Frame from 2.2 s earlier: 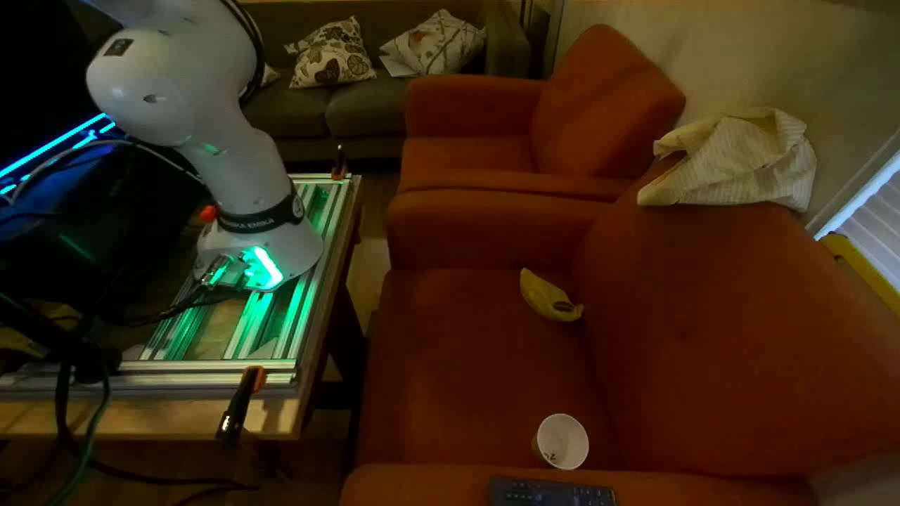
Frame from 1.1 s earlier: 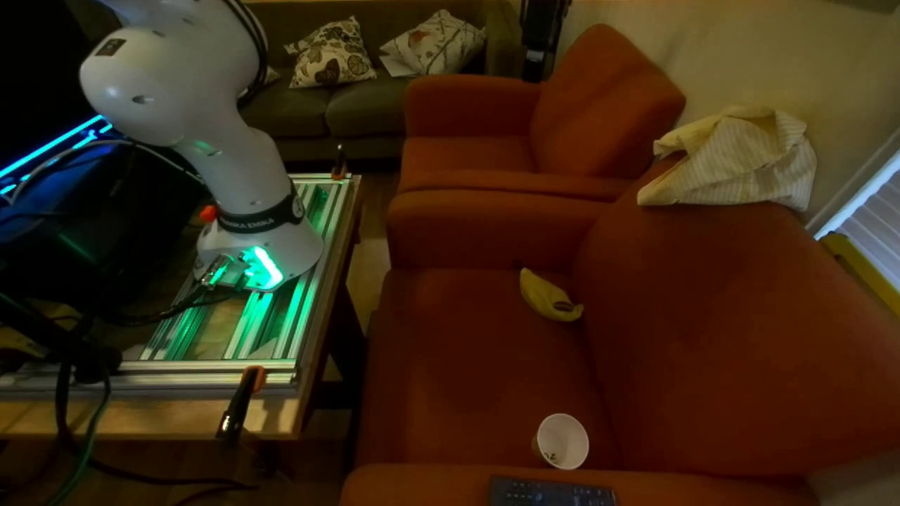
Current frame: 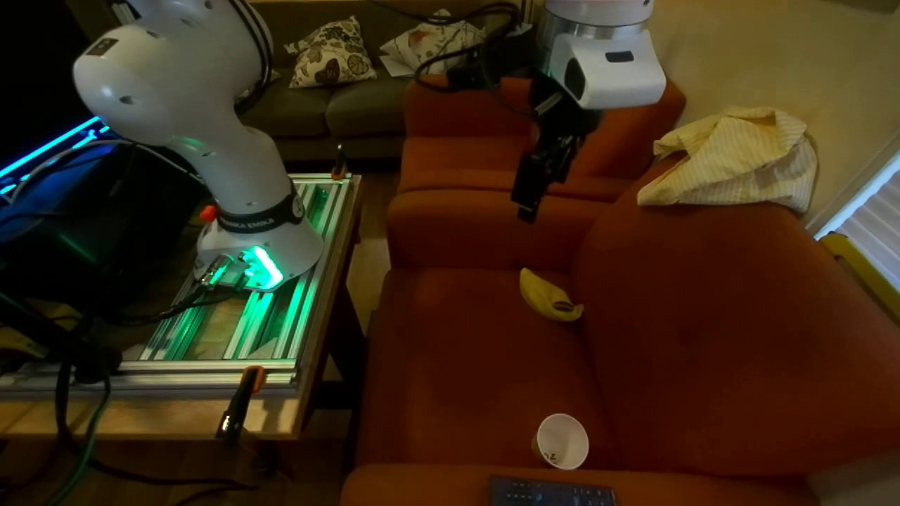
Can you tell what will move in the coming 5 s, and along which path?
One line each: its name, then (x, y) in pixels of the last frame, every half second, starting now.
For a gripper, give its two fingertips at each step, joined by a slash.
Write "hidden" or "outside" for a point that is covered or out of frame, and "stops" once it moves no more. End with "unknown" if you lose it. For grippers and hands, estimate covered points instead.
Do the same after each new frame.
gripper: (528, 220)/(557, 184) (528, 221)/(557, 185) (538, 254)/(569, 213) (549, 305)/(577, 260) (549, 328)/(577, 283) (546, 331)/(574, 287) (549, 361)/(573, 320) (560, 401)/(582, 361) (564, 434)/(583, 392) (565, 448)/(583, 406) (558, 453)/(577, 414)

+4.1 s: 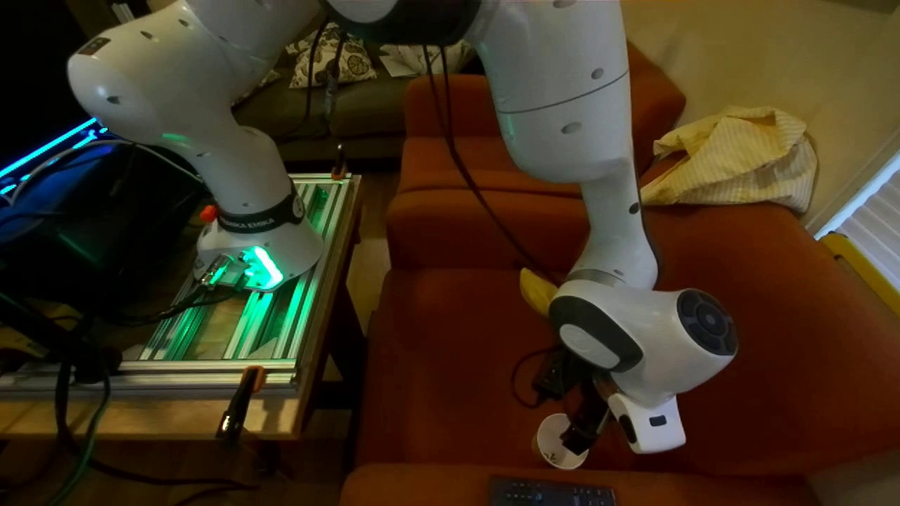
white patterned paper cup: (560, 441) (560, 443) (560, 444) (559, 446) (564, 438) (583, 407) (585, 363) (587, 318) (587, 299) (586, 286) (585, 272)
gripper: (565, 440)/(583, 398) (564, 449)/(582, 408) (556, 452)/(572, 418) (556, 442)/(562, 429) (565, 428)/(565, 426) (583, 390)/(583, 388) (583, 344)/(582, 343) (580, 301)/(579, 299) (573, 273)/(572, 272) (573, 275)/(572, 274) (574, 254)/(573, 253)

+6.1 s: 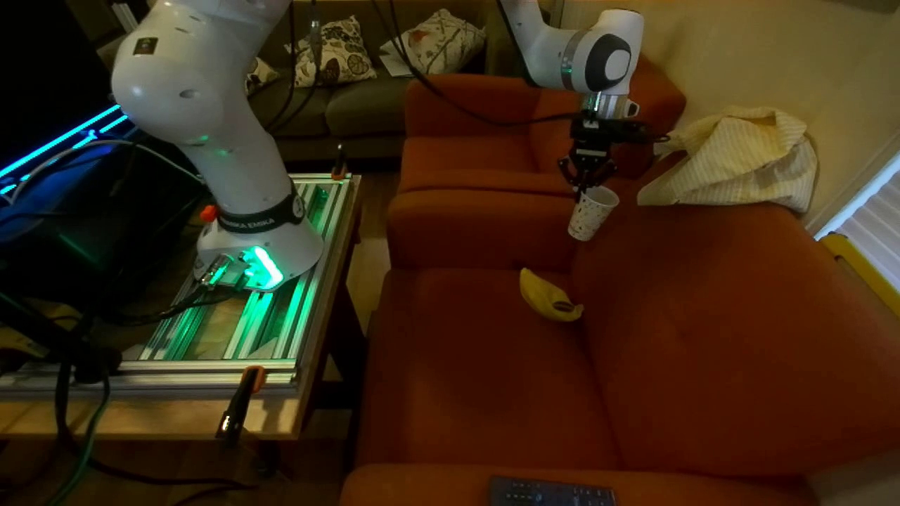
white patterned paper cup: (592, 212) (592, 198) (594, 187) (597, 186) (604, 181) (609, 180) (617, 180) stops
gripper: (580, 202)/(579, 202) (582, 189)/(580, 189) (583, 178)/(582, 179) (587, 179)/(586, 179) (595, 175)/(594, 175) (601, 174)/(600, 174) (608, 176)/(607, 176) (611, 176)/(610, 176) (611, 175)/(610, 176) (607, 178)/(599, 181) (608, 176)/(603, 178)

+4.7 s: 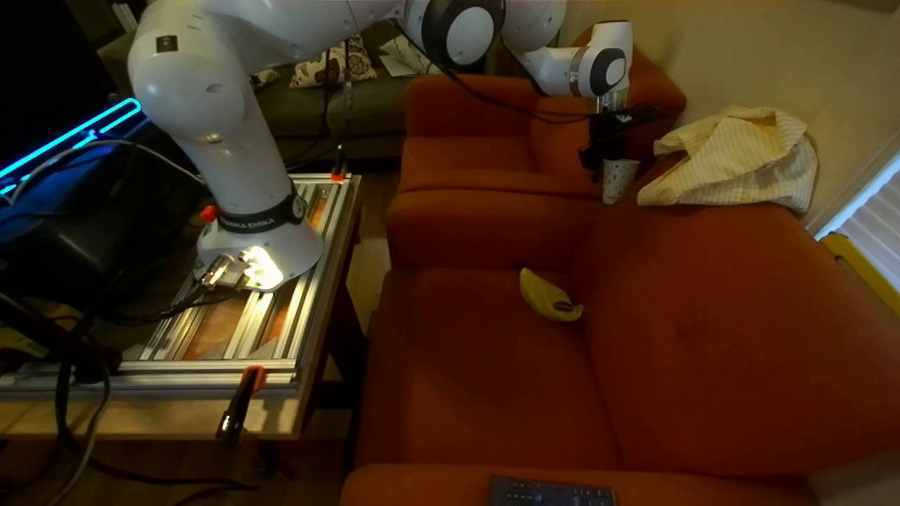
white patterned paper cup: (619, 179) (620, 177) (620, 177) (620, 172) (616, 173) (613, 175) (610, 176) (609, 176) (604, 181) stops
gripper: (609, 177)/(596, 182) (608, 175)/(607, 175) (608, 176)/(607, 176) (608, 169)/(607, 170) (602, 171)/(601, 171) (599, 172)/(598, 172) (598, 173)/(597, 173) (596, 172)/(596, 172) (592, 176)/(591, 176) stops

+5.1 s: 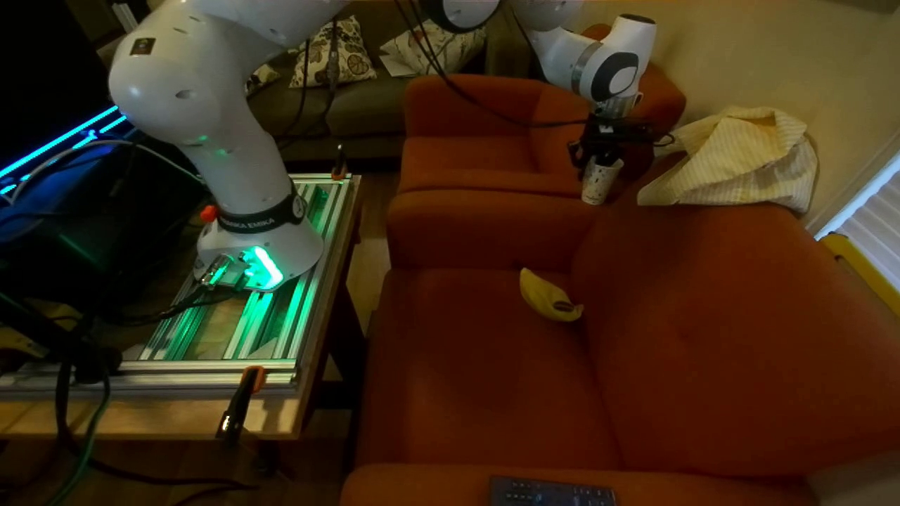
white patterned paper cup: (600, 180) (600, 180) (600, 180) (602, 179) (605, 177) (605, 177) (605, 177) (606, 177) (609, 177) (615, 177) (630, 180)
gripper: (592, 180)/(581, 180) (599, 176)/(570, 176) (604, 168)/(569, 170) (611, 160)/(574, 163) (613, 155)/(576, 159) (612, 153)/(577, 161) (613, 149)/(584, 164) (610, 147)/(589, 166) (613, 153)/(599, 170) (619, 159)/(614, 165) (623, 172)/(622, 173)

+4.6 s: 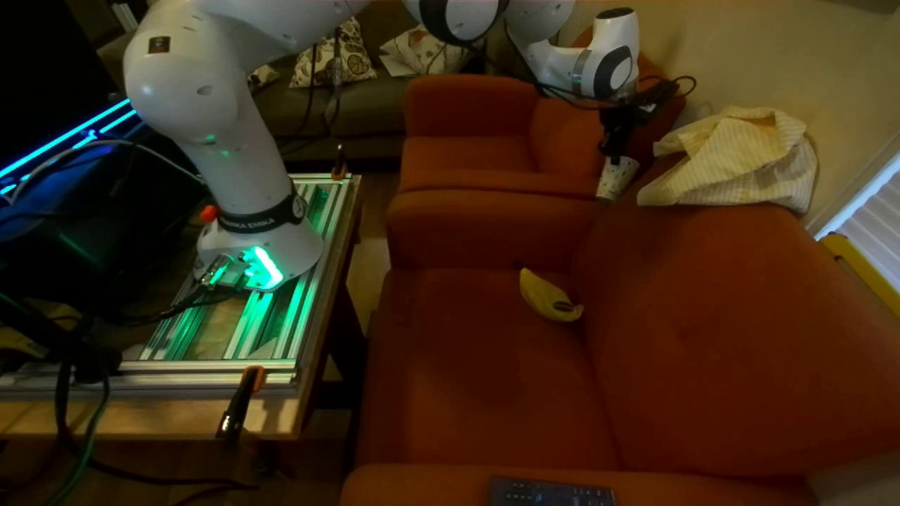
gripper: (620, 160)/(616, 164) (622, 173)/(621, 174) (615, 178)/(614, 178) (611, 175)/(610, 175) (611, 177)/(610, 177) (613, 177)/(612, 177) (614, 178)/(613, 178) (613, 180)/(611, 180) (620, 185)/(599, 183) (630, 179)/(592, 177) (628, 178)/(591, 176)

